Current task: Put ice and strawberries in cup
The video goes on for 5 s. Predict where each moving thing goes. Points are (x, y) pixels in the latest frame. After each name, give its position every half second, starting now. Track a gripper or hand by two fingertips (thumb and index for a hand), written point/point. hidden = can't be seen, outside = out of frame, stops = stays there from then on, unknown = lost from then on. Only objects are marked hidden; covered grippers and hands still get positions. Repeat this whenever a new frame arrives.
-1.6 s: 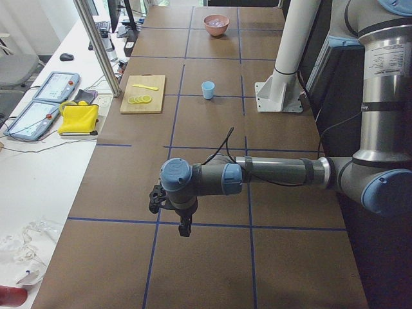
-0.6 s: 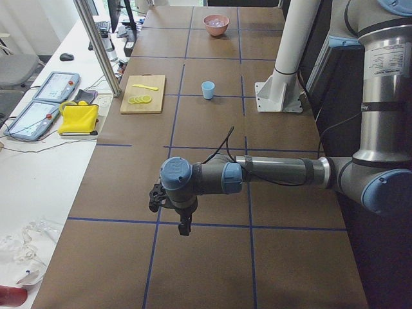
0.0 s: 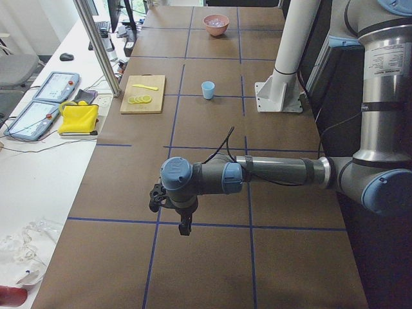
right gripper: outside outside (208, 17)/(208, 15) (212, 19)/(212, 18) (213, 21)/(213, 20) (214, 23)/(214, 22) (214, 24)/(214, 23) (214, 24)/(214, 23) (214, 24)/(214, 23) (213, 23)/(213, 22) (212, 21)/(212, 20)

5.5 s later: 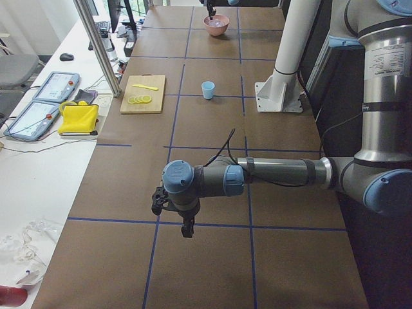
clear ice cube: (211, 20) (203, 25) (194, 31) (197, 44) (205, 62) (211, 78) (210, 82) hidden hidden hidden hidden
right gripper: (211, 20)/(211, 19) (203, 26)/(203, 24) (194, 31)/(194, 30) (197, 45)/(197, 44) (205, 62)/(205, 61) (211, 78)/(211, 76) (210, 82)/(210, 80) (210, 84)/(210, 82) (209, 85)/(209, 83) (208, 73)/(208, 71) (207, 53)/(207, 51)

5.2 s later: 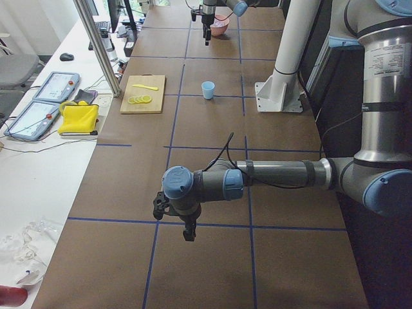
right gripper: (207, 46)/(207, 44) (211, 24)/(211, 23) (214, 20)/(214, 19) (217, 20)/(217, 18) (220, 19)/(220, 18) (221, 23)/(221, 21) stops

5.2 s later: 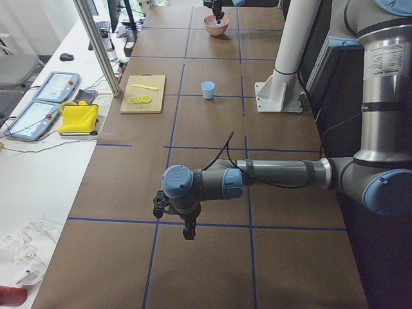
clear ice cube: (217, 23) (211, 18) (207, 29) (203, 44) (203, 56) (206, 68) (208, 79) hidden hidden hidden hidden
right gripper: (219, 24)/(219, 23) (213, 19)/(213, 18) (209, 31)/(209, 30) (205, 46)/(205, 44) (205, 58)/(205, 57) (208, 69)/(208, 68) (210, 81)/(210, 79) (210, 81)/(210, 79) (209, 76)/(209, 74) (204, 45)/(205, 43) (209, 32)/(209, 30)

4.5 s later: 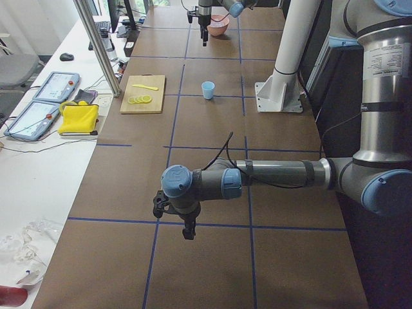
right gripper: (204, 46)/(205, 44) (209, 33)/(209, 31) (213, 19)/(213, 18) (215, 16)/(215, 14) (216, 17)/(216, 15) (217, 18)/(217, 17) (218, 19)/(218, 18) stops
human hand on the left: outside outside outside outside outside outside outside (34, 6)/(33, 10) (27, 9)/(29, 15) (23, 11)/(26, 19) (21, 15)/(25, 22)
human hand on the right: outside outside outside outside outside outside (28, 4)/(29, 9) (36, 5)/(37, 9) (30, 8)/(30, 14) (25, 11)/(24, 16) (21, 11)/(22, 17)

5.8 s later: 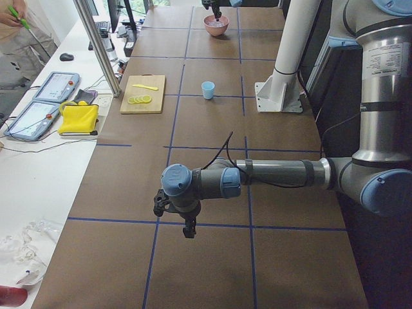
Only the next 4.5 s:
clear ice cube: (218, 22) (212, 27) (205, 32) (201, 40) (206, 63) hidden hidden hidden hidden hidden
left gripper: (189, 238)/(190, 234) (189, 238)/(190, 234) (189, 238)/(190, 234) (189, 238)/(190, 234) (189, 238)/(190, 234) (189, 238)/(190, 234) (189, 238)/(190, 234) (189, 238)/(190, 234) (186, 234)/(187, 230) (182, 229)/(183, 225)
right gripper: (218, 22)/(218, 21) (212, 27)/(212, 26) (205, 33)/(205, 32) (201, 41)/(201, 40) (206, 64)/(206, 62) (208, 75)/(208, 73) (210, 81)/(210, 79) (212, 86)/(212, 84) (201, 67)/(202, 65) (189, 44)/(190, 42)
human hand on the left: (18, 19)/(22, 25) (21, 16)/(25, 23) (24, 13)/(29, 20) (26, 12)/(31, 19) (26, 19)/(31, 27) (24, 22)/(29, 29) (22, 22)/(26, 29) (20, 22)/(24, 30) (31, 24)/(34, 32) (43, 26)/(45, 35)
human hand on the right: (17, 12)/(19, 19) (21, 11)/(24, 17) (26, 10)/(29, 16) (30, 9)/(33, 14) (24, 11)/(30, 17) (22, 13)/(29, 18) (21, 13)/(28, 20) (20, 14)/(27, 21) (27, 15)/(34, 20) (37, 15)/(42, 19)

